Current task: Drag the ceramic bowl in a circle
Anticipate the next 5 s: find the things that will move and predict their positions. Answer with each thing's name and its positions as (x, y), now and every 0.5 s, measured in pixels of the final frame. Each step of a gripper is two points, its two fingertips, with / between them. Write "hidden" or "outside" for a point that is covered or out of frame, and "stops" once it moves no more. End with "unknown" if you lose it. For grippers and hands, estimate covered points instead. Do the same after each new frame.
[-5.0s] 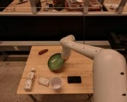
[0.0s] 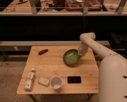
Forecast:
green ceramic bowl: (71, 57) (69, 59) (66, 60) (64, 62) (61, 63) (59, 65) (56, 66) (52, 65) (58, 63) (65, 60) (71, 58)
robot's right gripper: (81, 57)/(77, 57) (80, 59)/(76, 59) (75, 60)/(71, 60) (75, 61)/(71, 61) (71, 63)/(67, 63) (69, 64)/(64, 64) (66, 63)/(61, 63) (60, 62)/(59, 62) (65, 56)/(64, 55) (70, 55)/(69, 55) (79, 58)/(79, 58)

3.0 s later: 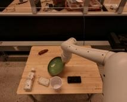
green ceramic bowl: (56, 66) (52, 65) (58, 63) (65, 60) (71, 58) (69, 59) (66, 59) (64, 60) (62, 61) (59, 62) (57, 63)
robot's right gripper: (66, 63)/(61, 63) (60, 62)/(59, 62) (65, 56)/(64, 55) (70, 55)/(69, 55) (79, 58)/(79, 58) (83, 60)/(79, 60) (82, 64)/(78, 63) (81, 64)/(77, 64) (76, 66)/(72, 66) (74, 67)/(70, 67) (69, 67)/(65, 68)

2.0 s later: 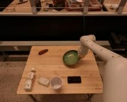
green ceramic bowl: (71, 58) (69, 59) (66, 59) (64, 60) (62, 61) (59, 62) (57, 63) (54, 64) (52, 65) (50, 66) (47, 66)
robot's right gripper: (79, 58)/(79, 58) (83, 60)/(79, 60) (82, 64)/(78, 63) (81, 64)/(77, 64) (76, 66)/(72, 66) (74, 67)/(70, 67) (69, 67)/(65, 68) (67, 67)/(62, 67) (62, 65)/(58, 67) (58, 64)/(54, 65) (56, 62)/(53, 63)

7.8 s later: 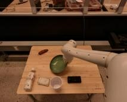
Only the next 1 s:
green ceramic bowl: (58, 64) (56, 65) (56, 66)
robot's right gripper: (69, 63)/(64, 63) (66, 64)/(61, 65) (62, 63)/(57, 64)

